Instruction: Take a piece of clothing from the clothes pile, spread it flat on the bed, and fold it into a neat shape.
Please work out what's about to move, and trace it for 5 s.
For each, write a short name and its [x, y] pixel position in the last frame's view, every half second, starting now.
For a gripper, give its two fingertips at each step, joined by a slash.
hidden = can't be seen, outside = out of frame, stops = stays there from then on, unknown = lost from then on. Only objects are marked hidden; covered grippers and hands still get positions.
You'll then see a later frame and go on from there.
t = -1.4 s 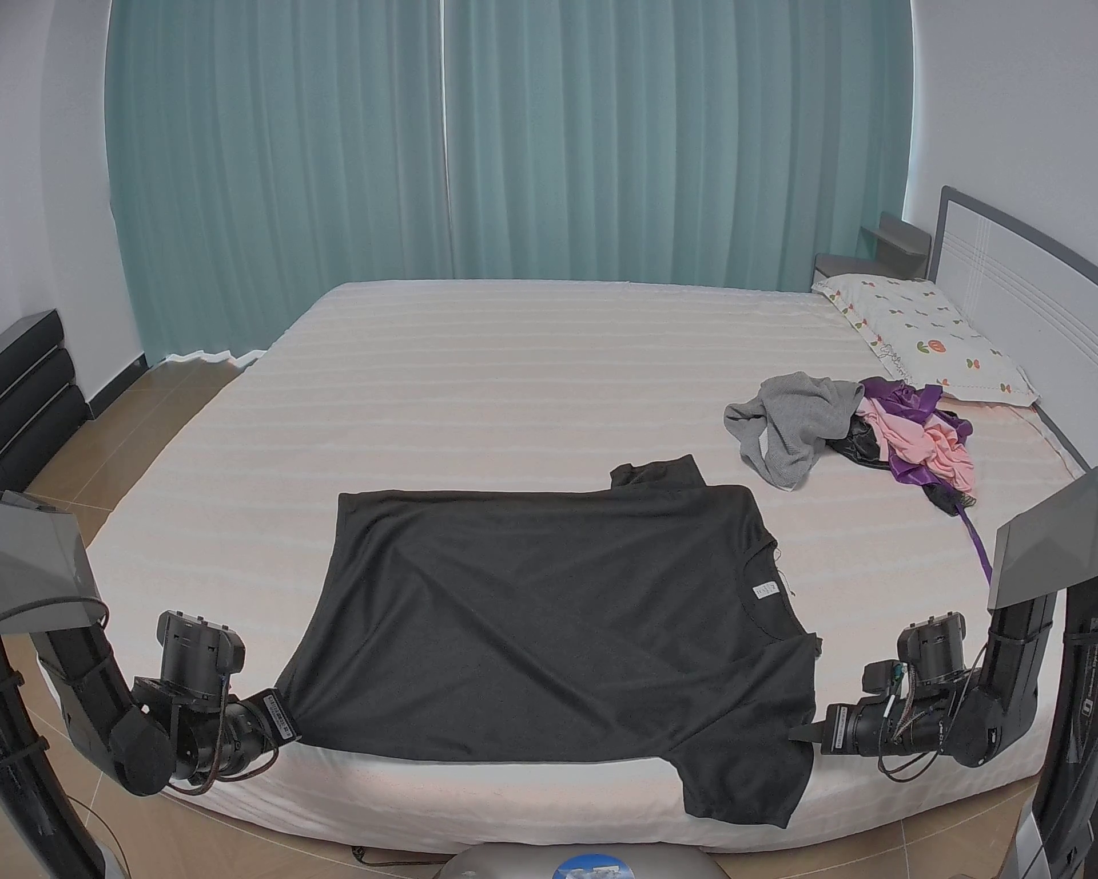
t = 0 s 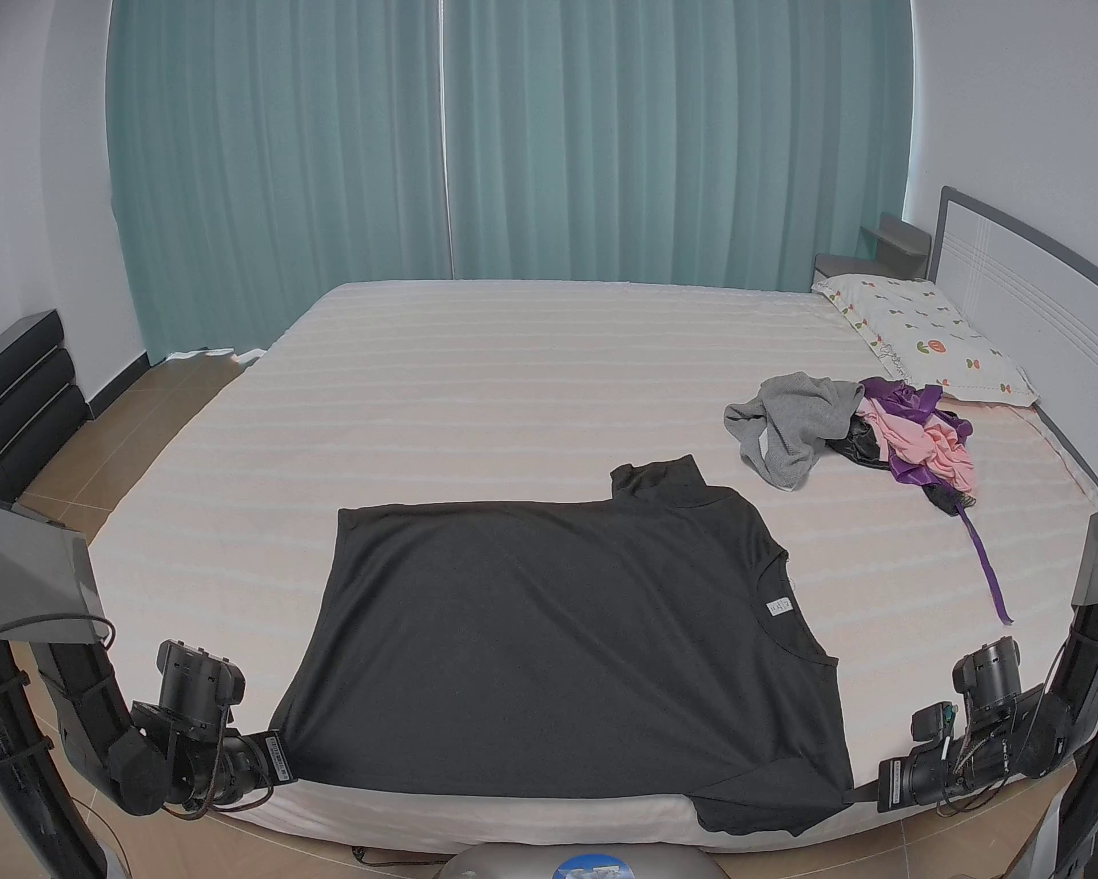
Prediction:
black T-shirt: [575, 651] [575, 666] [576, 680] [576, 695] [575, 667] [575, 642] [573, 640] [571, 640] [571, 641] [571, 642] [571, 652]
robot's left gripper: [272, 761]/[276, 760] [268, 799]/[273, 799] [257, 814]/[262, 815] [250, 819]/[255, 820] [249, 724]/[253, 723] [252, 692]/[256, 691] [272, 673]/[276, 672] [284, 666]/[289, 665] [264, 675]/[327, 642] [246, 671]/[298, 624] [257, 681]/[307, 634]
robot's right gripper: [846, 799]/[849, 799] [858, 822]/[861, 821] [869, 832]/[872, 830] [879, 829]/[882, 828] [883, 722]/[886, 721] [876, 687]/[879, 686] [854, 660]/[857, 661] [826, 651]/[829, 651] [792, 642]/[847, 657] [817, 637]/[863, 666] [816, 654]/[861, 682]

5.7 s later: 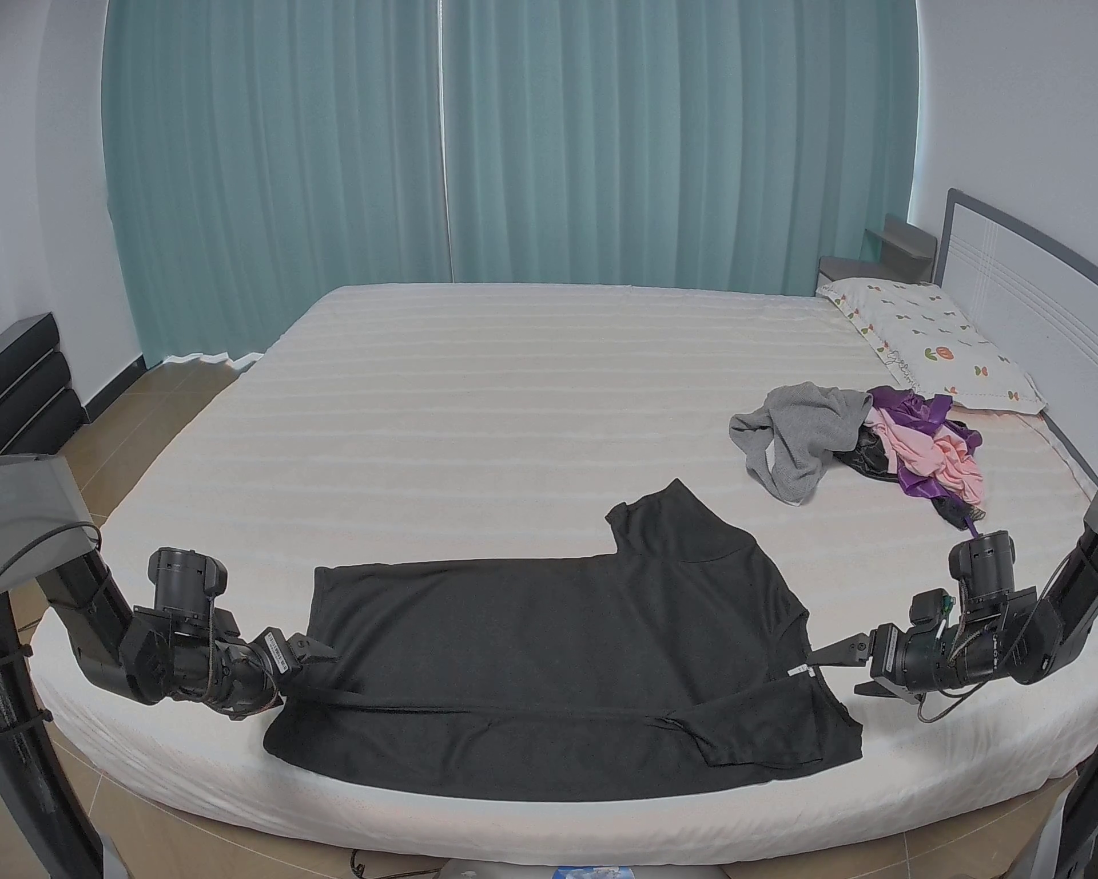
robot's left gripper: [281, 700]/[333, 659] [282, 696]/[332, 650] [291, 685]/[322, 656] [291, 679]/[294, 676] [288, 674]/[290, 672] [289, 676]/[291, 674] [289, 674]/[291, 671] [270, 680]/[317, 635] [296, 661]/[346, 643] [302, 659]/[352, 654] [313, 668]/[344, 664]
robot's right gripper: [810, 663]/[856, 691] [806, 662]/[852, 689] [792, 658]/[839, 683] [786, 661]/[834, 680] [772, 668]/[816, 678] [771, 684]/[807, 690] [799, 683]/[801, 683] stops

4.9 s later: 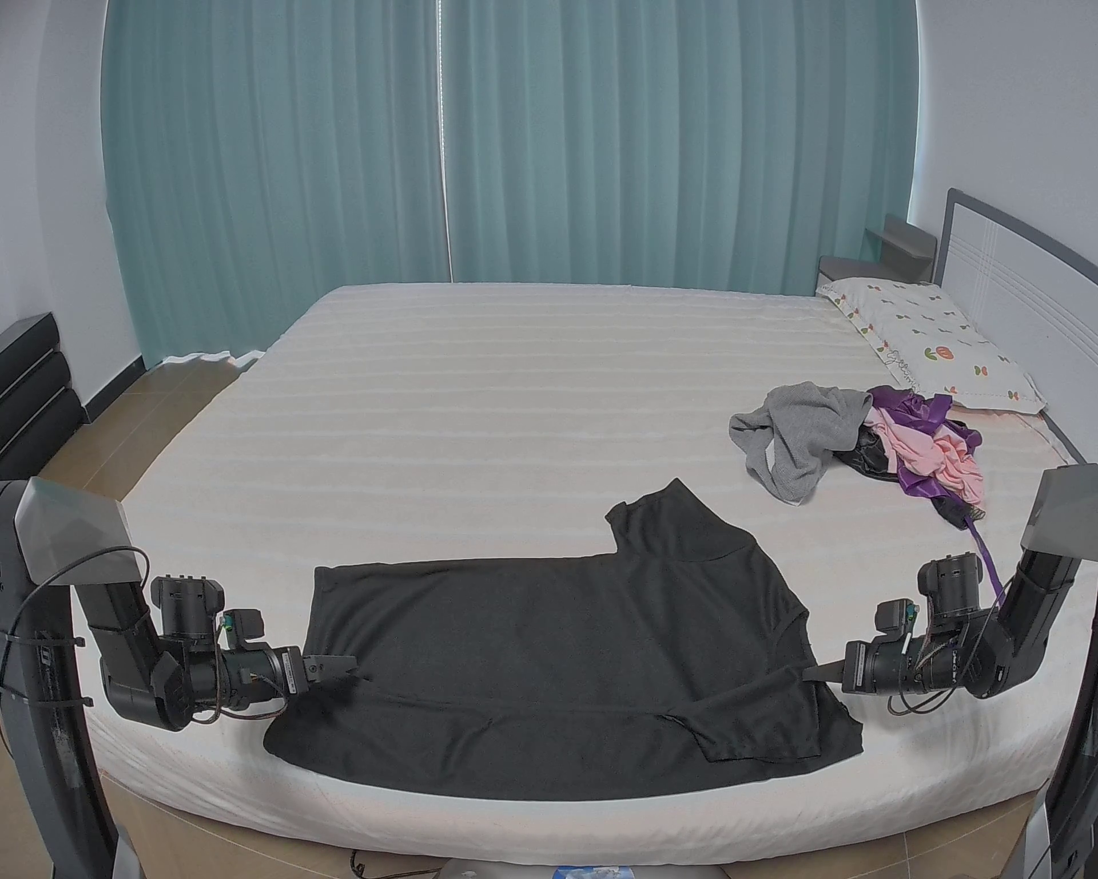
robot's left gripper: [308, 668]/[354, 663] [313, 662]/[316, 661] [299, 661]/[303, 660] [292, 664]/[296, 663] [283, 672]/[287, 671] [265, 676]/[269, 675] [261, 689]/[264, 688] [261, 715]/[264, 714] [271, 692]/[274, 691] [291, 682]/[294, 681] [292, 696]/[315, 689]
robot's right gripper: [805, 677]/[808, 677] [805, 675]/[808, 675] [817, 660]/[820, 661] [829, 663]/[831, 664] [842, 674]/[844, 674] [862, 667]/[865, 668] [868, 681]/[870, 681] [876, 718]/[878, 719] [863, 691]/[865, 691] [821, 665]/[824, 666] [797, 670]/[826, 675]

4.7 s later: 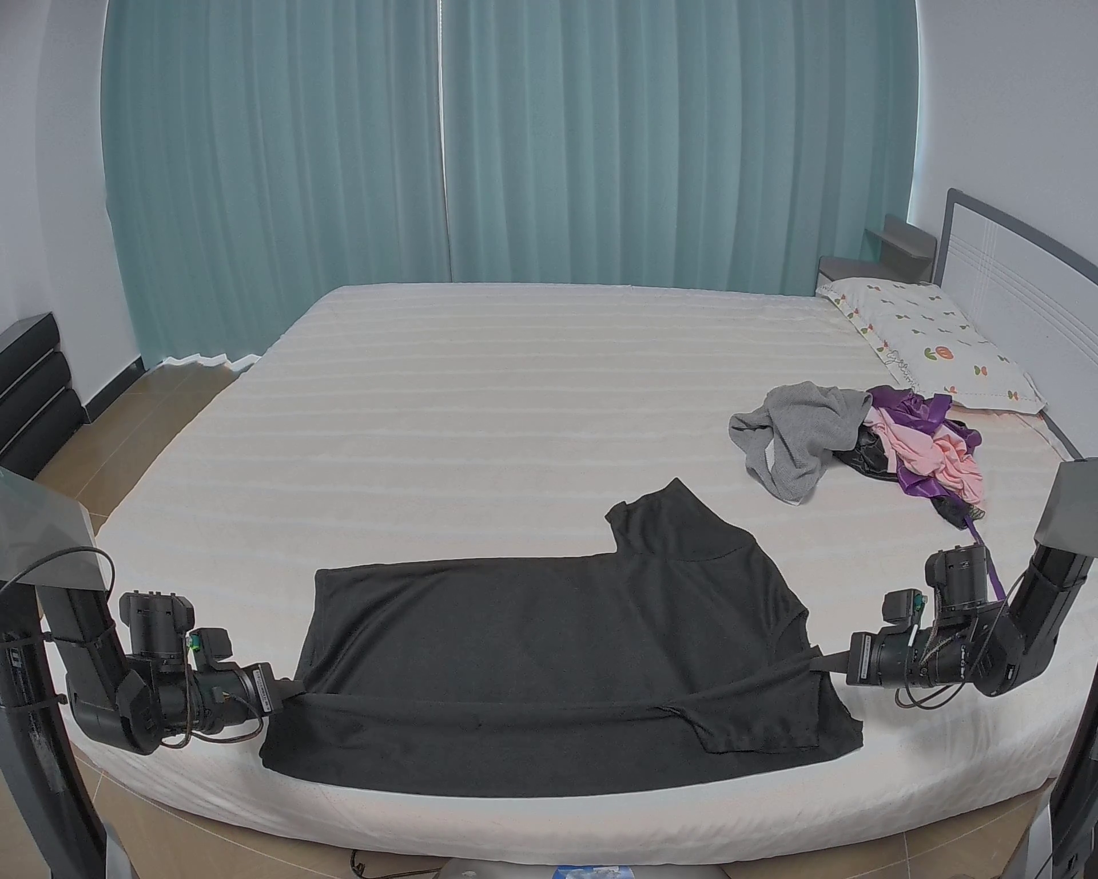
robot's left gripper: [298, 688]/[301, 687] [279, 699]/[329, 683] [267, 688]/[314, 661] [266, 645]/[308, 608] [291, 590]/[336, 555] [302, 595]/[344, 559] [295, 609]/[336, 571] [304, 597]/[344, 560] [318, 585]/[339, 567] [312, 552]/[315, 550] [312, 551]/[314, 549]
robot's right gripper: [813, 666]/[816, 667] [790, 660]/[835, 672] [798, 646]/[842, 662] [797, 645]/[841, 662] [795, 647]/[839, 663] [794, 648]/[839, 664] [795, 649]/[839, 665] [795, 650]/[839, 666] [793, 651]/[838, 667] [795, 649]/[839, 665] [795, 640]/[838, 656]

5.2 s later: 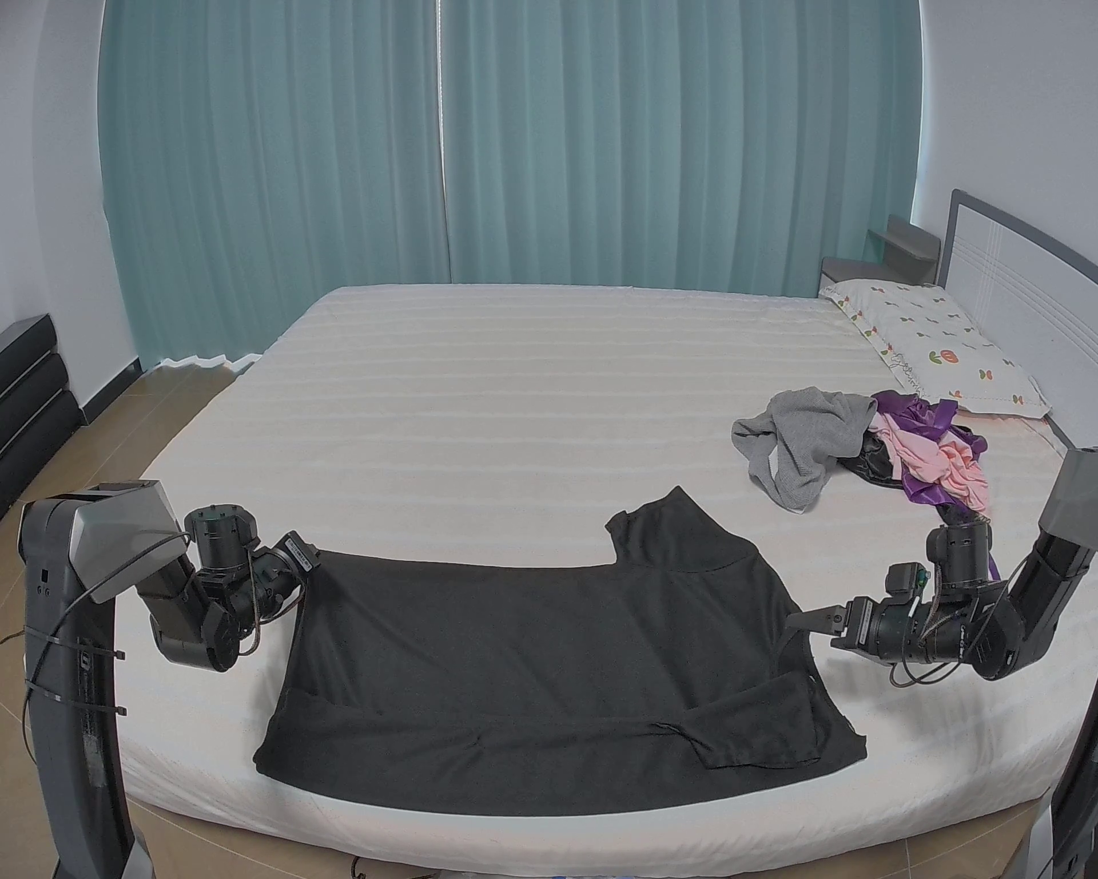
robot's left gripper: [312, 553]/[314, 550] [311, 556]/[313, 554] [310, 560]/[313, 558] [311, 563]/[313, 561] [311, 564]/[313, 562] [311, 564]/[313, 562] [309, 559]/[312, 556] [304, 548]/[306, 545] [299, 552]/[301, 549] [294, 554]/[296, 551] [286, 565]/[289, 563]
robot's right gripper: [788, 625]/[833, 645] [741, 566]/[793, 586] [722, 532]/[771, 560] [716, 523]/[761, 557] [709, 526]/[754, 560] [736, 543]/[739, 544] [758, 531]/[760, 533] [769, 517]/[771, 519] [771, 518]/[773, 520] [772, 522]/[775, 525] [780, 530]/[782, 532]

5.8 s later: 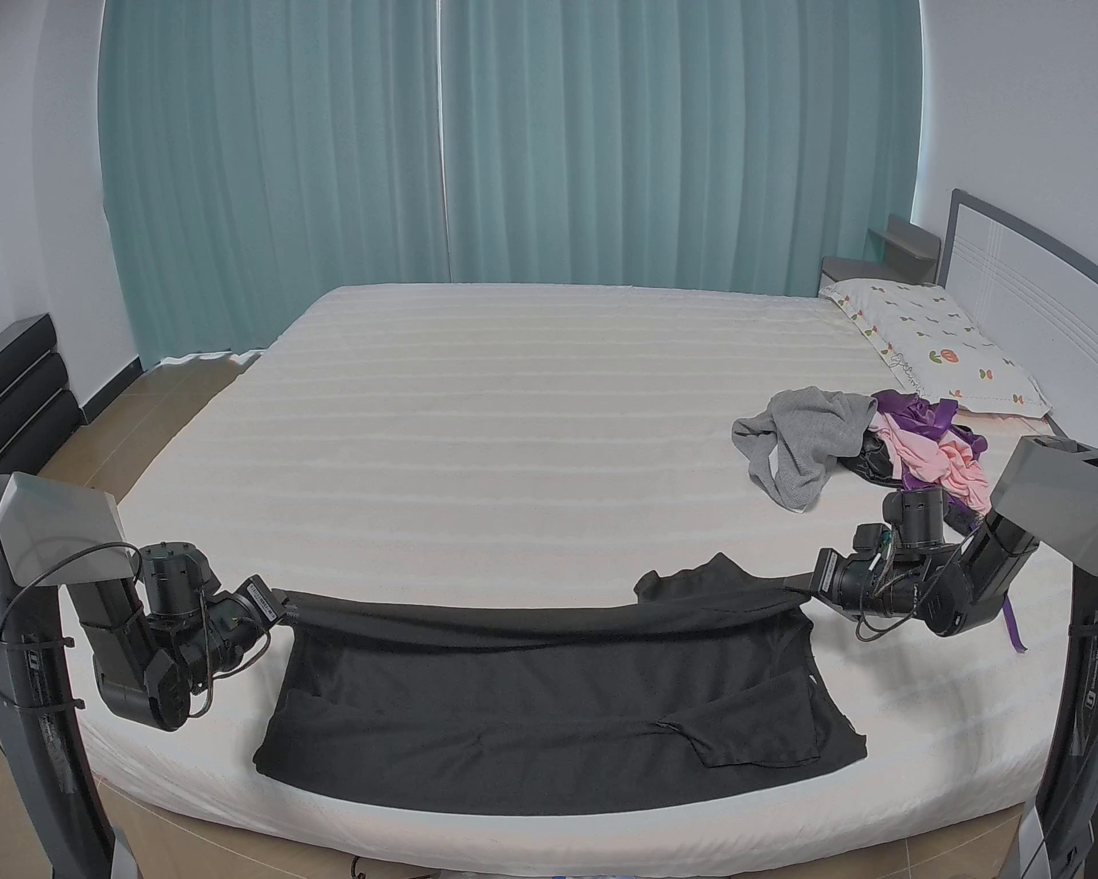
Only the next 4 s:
robot's left gripper: [279, 598]/[282, 596] [275, 641]/[278, 639] [277, 677]/[280, 675] [258, 697]/[299, 658] [265, 649]/[301, 603] [280, 639]/[317, 596] [298, 625]/[300, 622] [282, 616]/[284, 613] [282, 617]/[284, 614]
robot's right gripper: [788, 585]/[791, 587] [806, 612]/[808, 613] [808, 650]/[811, 651] [788, 637]/[829, 655] [796, 619]/[834, 645] [794, 620]/[832, 647] [790, 617]/[828, 648] [781, 607]/[820, 640] [802, 620]/[804, 622]

